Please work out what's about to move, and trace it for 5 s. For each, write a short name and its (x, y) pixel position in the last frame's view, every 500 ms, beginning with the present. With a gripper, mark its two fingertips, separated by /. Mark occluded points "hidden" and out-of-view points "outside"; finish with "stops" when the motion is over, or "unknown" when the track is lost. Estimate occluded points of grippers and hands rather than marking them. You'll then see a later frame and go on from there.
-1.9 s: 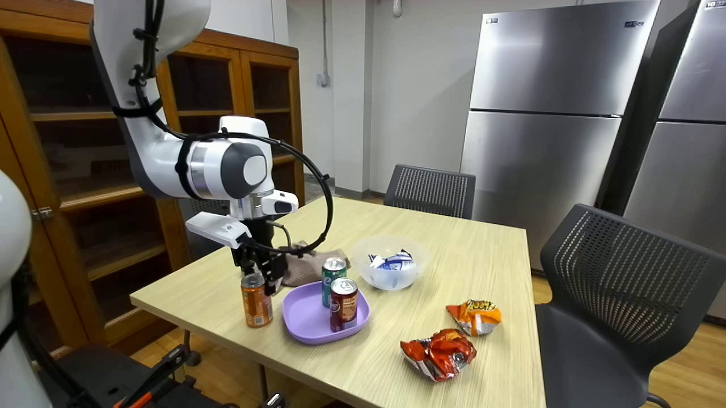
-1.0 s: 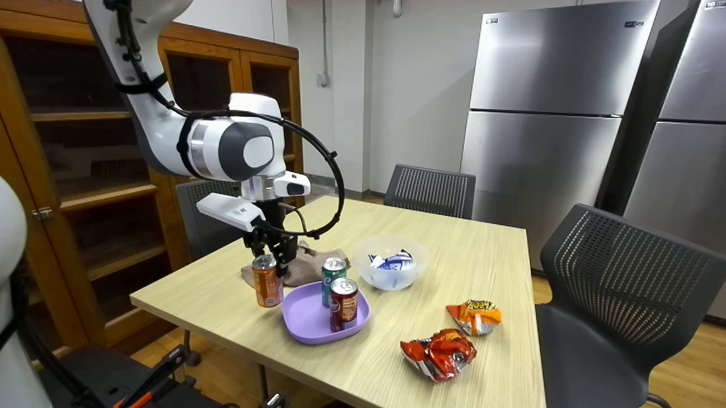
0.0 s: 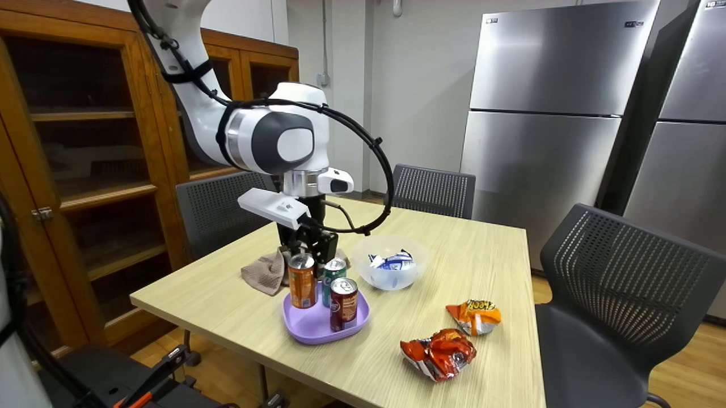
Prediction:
orange soda can: (303, 281) (305, 292) (307, 298) stops
gripper: (318, 275)/(297, 266) (319, 285)/(298, 277) (321, 290)/(300, 281) (329, 290)/(298, 279) (333, 276)/(299, 265) (353, 267)/(319, 254) (384, 278)/(350, 260) (413, 299)/(378, 277) (427, 322)/(394, 296) (436, 338)/(405, 310) (440, 343)/(409, 315)

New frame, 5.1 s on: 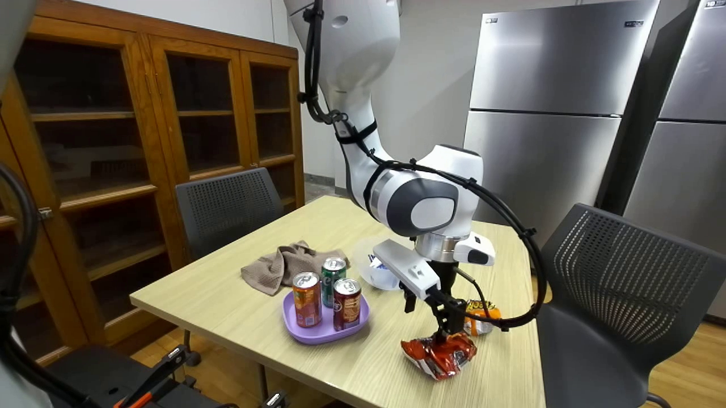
red chip bag: (439, 355) (431, 346) (427, 337) (421, 312) (403, 268) (387, 241) (374, 229) (370, 228) (375, 237) (377, 243) (379, 244)
gripper: (439, 343)/(409, 315) (430, 337)/(415, 323) (423, 329)/(423, 329) (419, 306)/(418, 305) (402, 259)/(402, 258) (378, 224)/(377, 223) (362, 214)/(361, 214) (368, 221)/(368, 221) (373, 230)/(373, 230) (377, 236)/(376, 236) (378, 237)/(378, 237)

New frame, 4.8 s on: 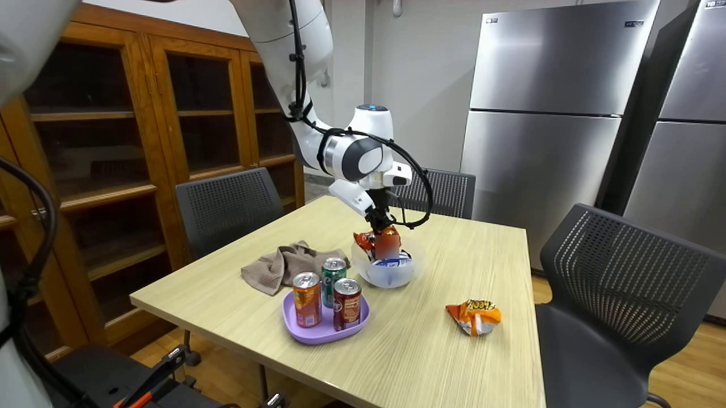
gripper: (378, 237)/(377, 237) (380, 238)/(379, 238) (386, 242)/(375, 235) (391, 236)/(369, 222) (402, 237)/(378, 221) (435, 249)/(409, 229) (461, 263)/(434, 241) (459, 268)/(432, 245) (462, 289)/(438, 265) (471, 300)/(449, 274) (478, 308)/(459, 282)

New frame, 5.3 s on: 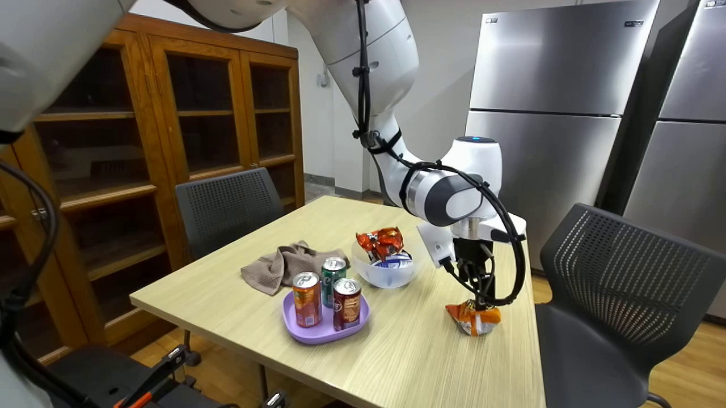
orange Cheetos bag: (474, 317) (474, 313) (472, 307) (468, 293) (448, 268) (416, 245) (392, 238) (384, 242) (384, 248) (387, 251) (389, 254)
gripper: (481, 311)/(463, 285) (479, 308)/(468, 293) (473, 300)/(473, 300) (472, 289)/(472, 289) (458, 260)/(458, 260) (419, 237)/(419, 237) (393, 228)/(393, 228) (386, 233)/(386, 233) (388, 238)/(388, 238) (390, 245)/(389, 245) (393, 249)/(390, 246)

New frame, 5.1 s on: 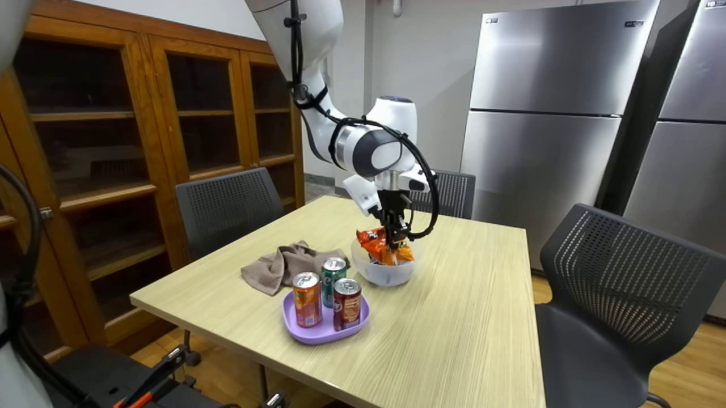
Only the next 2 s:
gripper: (394, 249)/(390, 244) (407, 234)/(393, 219) (410, 215)/(389, 197) (403, 210)/(377, 193) (403, 211)/(377, 194)

